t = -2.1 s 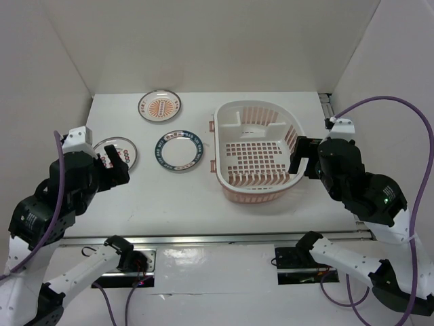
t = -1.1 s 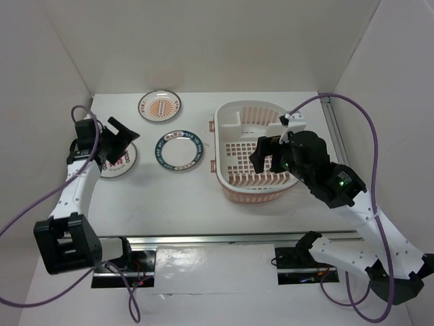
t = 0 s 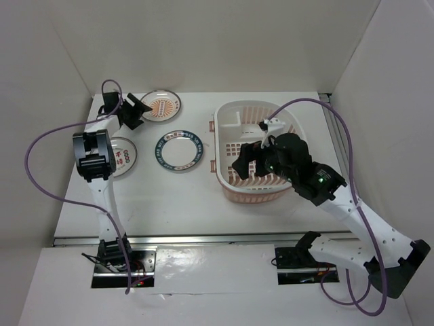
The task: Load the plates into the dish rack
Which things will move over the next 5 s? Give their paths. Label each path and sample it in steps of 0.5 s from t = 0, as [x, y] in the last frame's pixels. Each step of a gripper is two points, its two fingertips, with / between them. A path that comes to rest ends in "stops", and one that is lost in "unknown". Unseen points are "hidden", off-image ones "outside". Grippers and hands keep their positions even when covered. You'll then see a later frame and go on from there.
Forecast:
orange sunburst plate: [159, 106] [164, 106] [164, 106] [164, 78] [191, 108] [202, 119] [231, 126] [259, 137] [257, 155] [251, 160] [249, 162]
robot's left gripper: [142, 122]/[151, 109] [151, 115]/[151, 115] [147, 120]/[147, 120] [143, 93]/[143, 93] [165, 118]/[165, 118] [175, 126]/[175, 126] [158, 137]/[175, 135] [143, 151]/[164, 148] [142, 155]/[164, 153] stops
robot's right gripper: [233, 164]/[255, 156] [226, 165]/[248, 157] [224, 162]/[246, 154] [216, 133]/[237, 122] [222, 118]/[238, 106] [222, 117]/[223, 117] [248, 119]/[249, 119] [273, 144]/[274, 144] [271, 156]/[272, 156] [263, 160]/[264, 160] [262, 162]/[263, 162]

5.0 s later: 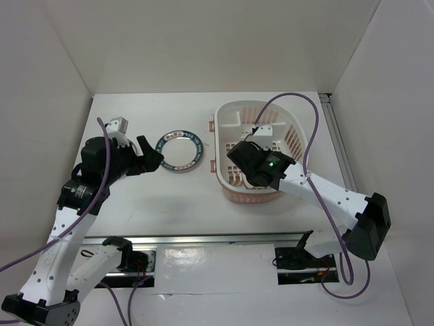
teal-rimmed white plate: [179, 150] [179, 150] [179, 150] [179, 150] [179, 150] [179, 150] [181, 149] [181, 151] [170, 138] [182, 149] [188, 152]
robot's left gripper: [141, 158]/[162, 155] [139, 159]/[161, 157] [139, 162]/[161, 159] [147, 180]/[166, 171] [161, 188]/[175, 177] [167, 172]/[177, 160] [168, 169]/[172, 163] [168, 164]/[170, 162] [150, 149]/[151, 148] [154, 158]/[155, 157] [161, 157]/[162, 157]
robot's right gripper: [262, 162]/[263, 162] [256, 164]/[260, 164] [239, 168]/[260, 168] [232, 162]/[260, 161] [213, 163]/[242, 154] [206, 170]/[233, 158] [201, 177]/[228, 163] [201, 179]/[228, 165] [209, 163]/[236, 152] [212, 138]/[232, 127] [205, 147]/[210, 142]

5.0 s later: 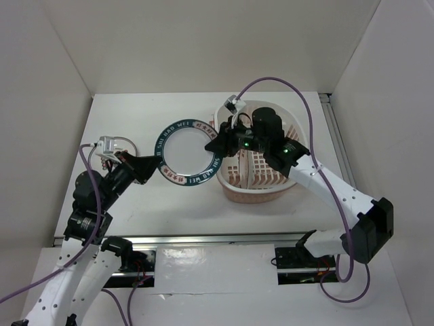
teal-rimmed white plate: [189, 152] [202, 137] [264, 112] [280, 137] [269, 155] [264, 161] [263, 163] [261, 164] stops
robot's left gripper: [160, 156]/[162, 157] [145, 152]/[161, 149] [144, 165]/[163, 158] [145, 166]/[164, 159] [145, 167]/[164, 160] [145, 167]/[164, 160] [145, 167]/[164, 160] [145, 168]/[164, 161] [144, 168]/[164, 161] [144, 168]/[164, 161] [127, 182]/[144, 167]
robot's right gripper: [205, 147]/[209, 144] [216, 138]/[217, 138] [286, 119]/[287, 119] [295, 141]/[296, 141] [282, 157]/[284, 157] [277, 162]/[279, 162] [277, 164]/[278, 164] [273, 166]/[275, 166] [264, 166]/[273, 166] [259, 163]/[278, 165] [247, 151]/[275, 150]

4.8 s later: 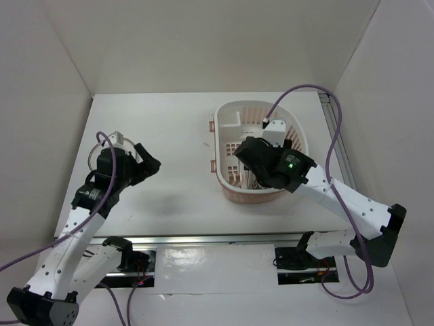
white plate with red characters: [113, 157] [113, 157] [113, 157] [113, 157] [113, 156] [118, 153] [133, 140] [164, 138] [175, 144] [231, 122] [281, 132]
robot's left gripper: [139, 172]/[158, 162] [126, 195]/[139, 177] [124, 191]/[129, 171] [116, 186]/[117, 168] [114, 179]/[114, 175] [114, 173]/[113, 171] [119, 157]/[119, 156] [141, 149]/[142, 149] [149, 154]/[150, 154] [135, 152]/[149, 149] [137, 164]/[153, 160]
robot's right gripper: [254, 157]/[278, 159] [217, 156]/[243, 145] [205, 162]/[228, 147] [204, 166]/[226, 150] [204, 166]/[226, 150] [203, 166]/[225, 151] [202, 164]/[224, 149] [194, 142]/[212, 128] [193, 135]/[194, 134] [236, 118]/[237, 118] [306, 130]/[307, 130]

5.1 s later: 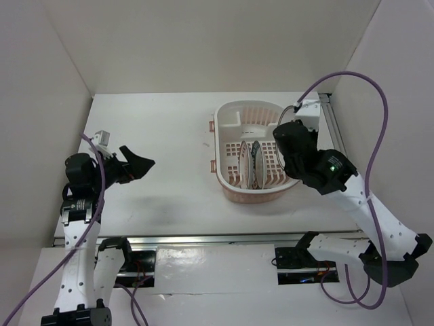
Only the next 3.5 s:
white plate with red characters: [288, 139] [282, 153] [274, 159] [272, 161] [271, 162] [270, 164] stops
robot's right gripper: [304, 136]/[305, 137] [298, 149]/[299, 149] [289, 156]/[290, 156] [288, 157]/[289, 157] [286, 159]/[287, 159] [281, 160]/[287, 160] [277, 158]/[291, 158] [270, 150]/[294, 151]

